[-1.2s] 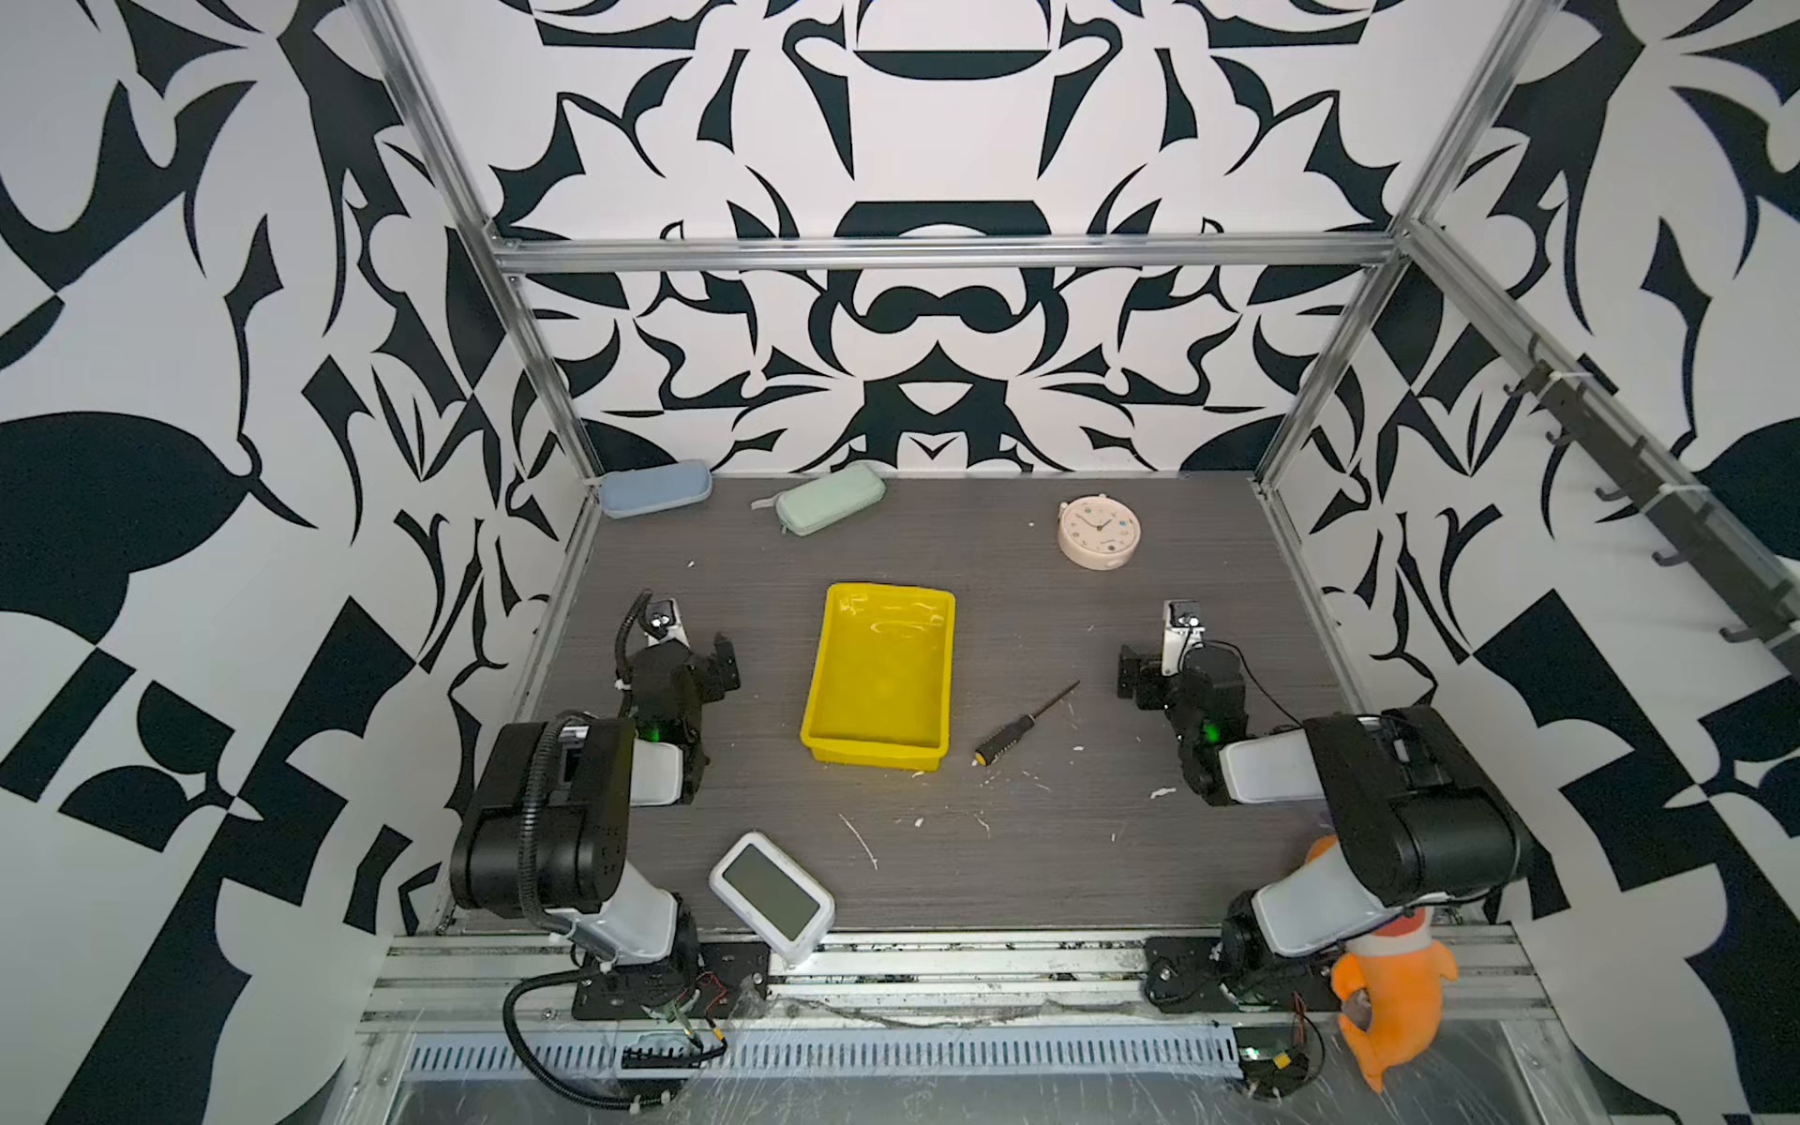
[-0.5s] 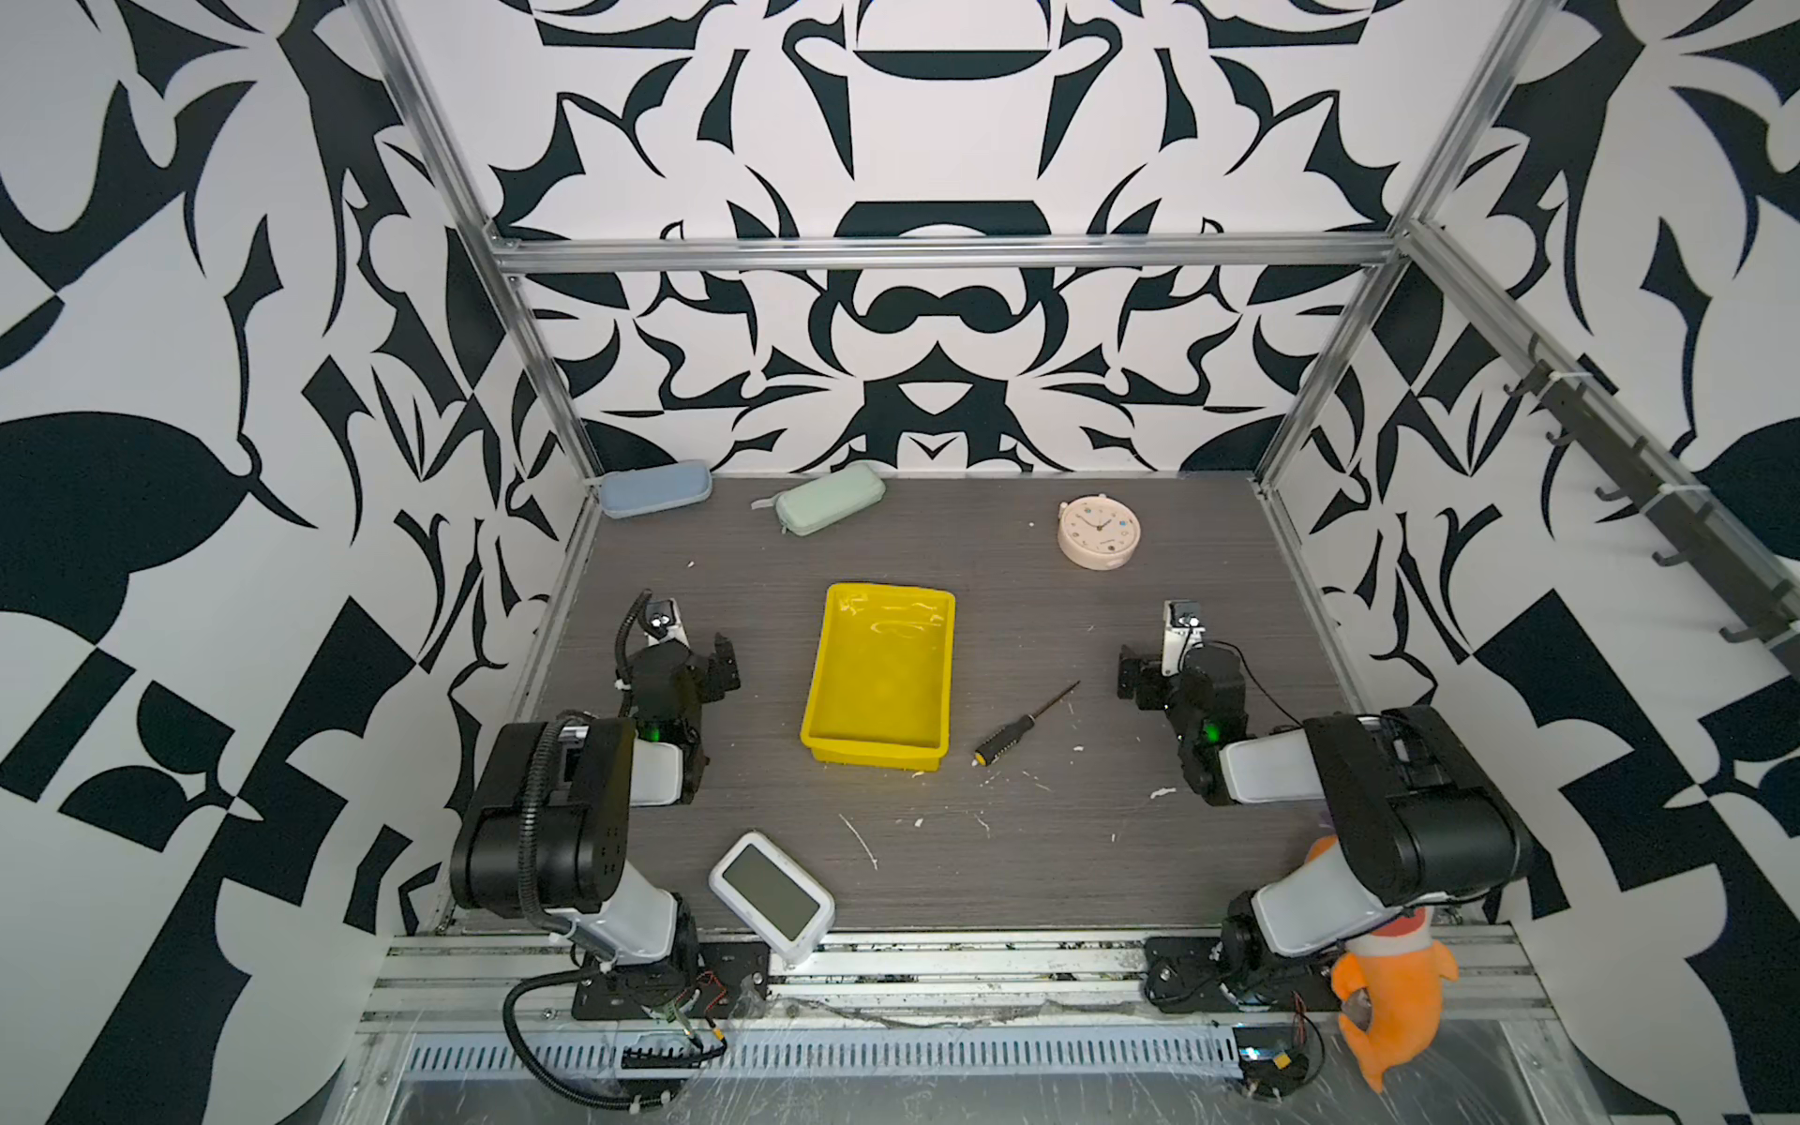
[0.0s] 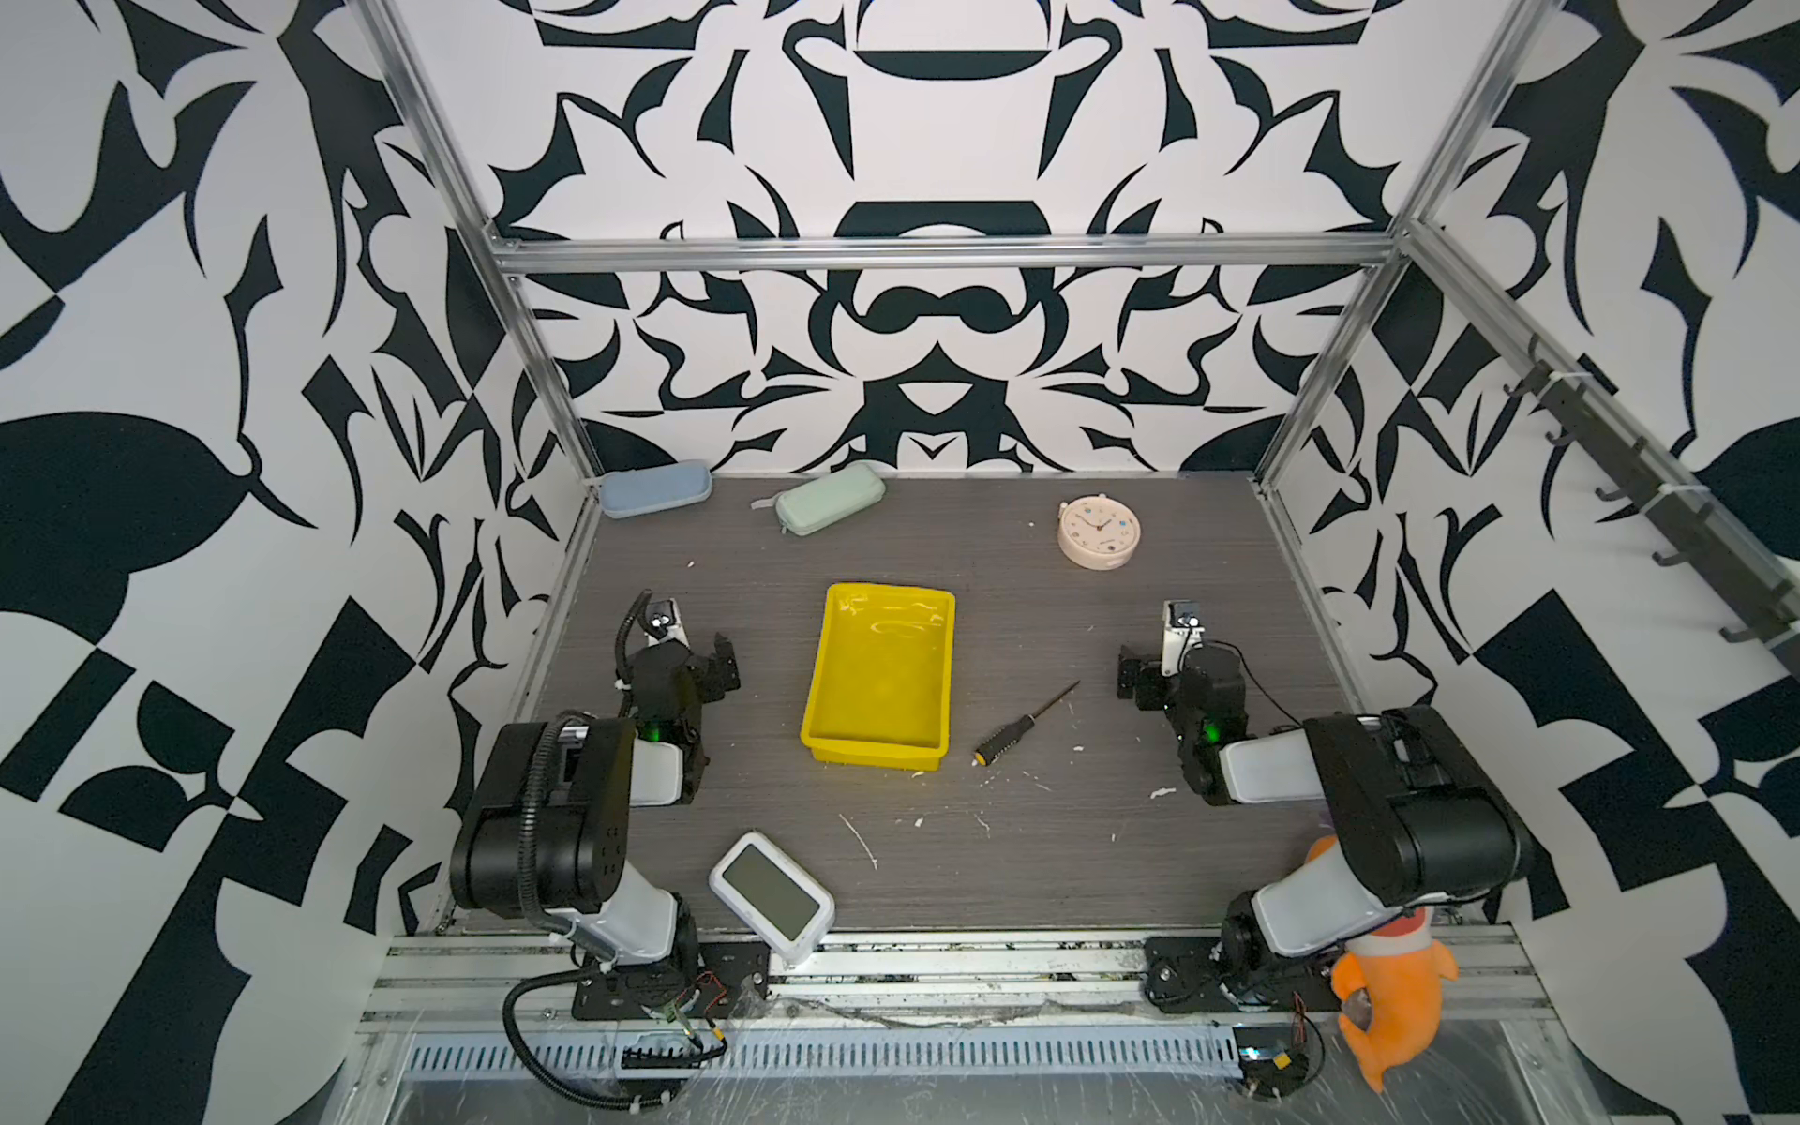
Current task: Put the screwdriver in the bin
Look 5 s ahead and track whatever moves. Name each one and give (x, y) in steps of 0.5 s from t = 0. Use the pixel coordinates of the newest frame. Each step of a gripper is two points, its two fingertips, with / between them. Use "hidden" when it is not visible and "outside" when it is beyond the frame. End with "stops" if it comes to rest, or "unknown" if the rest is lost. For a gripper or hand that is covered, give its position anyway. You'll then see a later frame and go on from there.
black and yellow screwdriver: (1021, 726) (1021, 726) (1021, 726) (1021, 726) (1021, 726) (1022, 697) (1024, 658) hidden (877, 665) (875, 683) (875, 683)
left gripper: (655, 605)/(672, 602) (655, 605)/(672, 602) (644, 601)/(662, 598) (625, 614)/(645, 611) (643, 662)/(660, 659) (649, 680)/(666, 677) stops
right gripper: (1170, 605)/(1187, 607) (1181, 593)/(1200, 599) (1217, 573)/(1249, 587) (1136, 690)/(1171, 710) (1034, 717)/(1058, 737) (1005, 698)/(1021, 714) (986, 606)/(998, 617) (915, 574)/(929, 581) (870, 656)/(890, 663) (903, 605)/(935, 616) (994, 544)/(1022, 550)

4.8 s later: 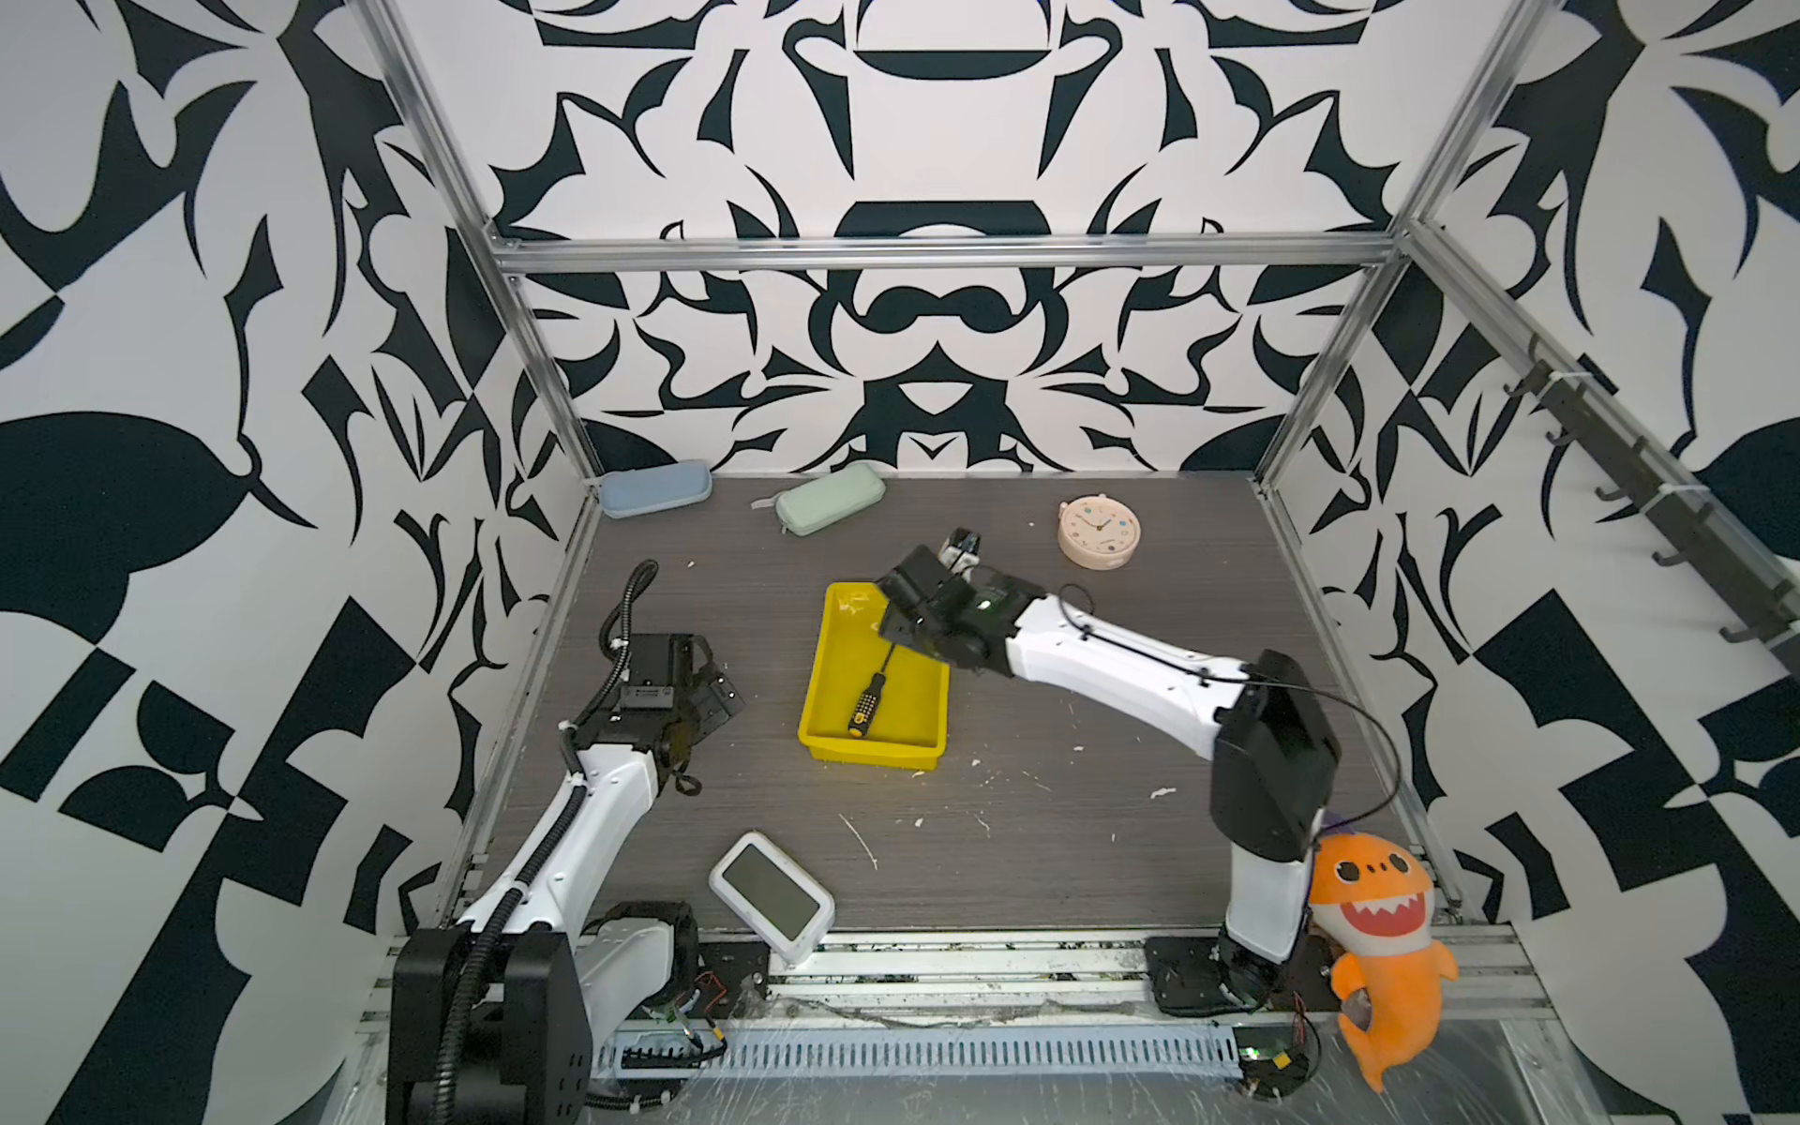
left gripper: (658, 689)/(675, 686) (661, 689)/(678, 686) (665, 689)/(682, 686) (667, 689)/(683, 686) (656, 670)/(673, 668) (634, 630)/(651, 627) (642, 626)/(661, 626) (649, 616)/(666, 614) (663, 606)/(680, 603) stops
right gripper: (948, 537)/(976, 548) (1046, 551)/(1074, 551) (1135, 579)/(1163, 579) (1184, 607)/(1211, 607) stops

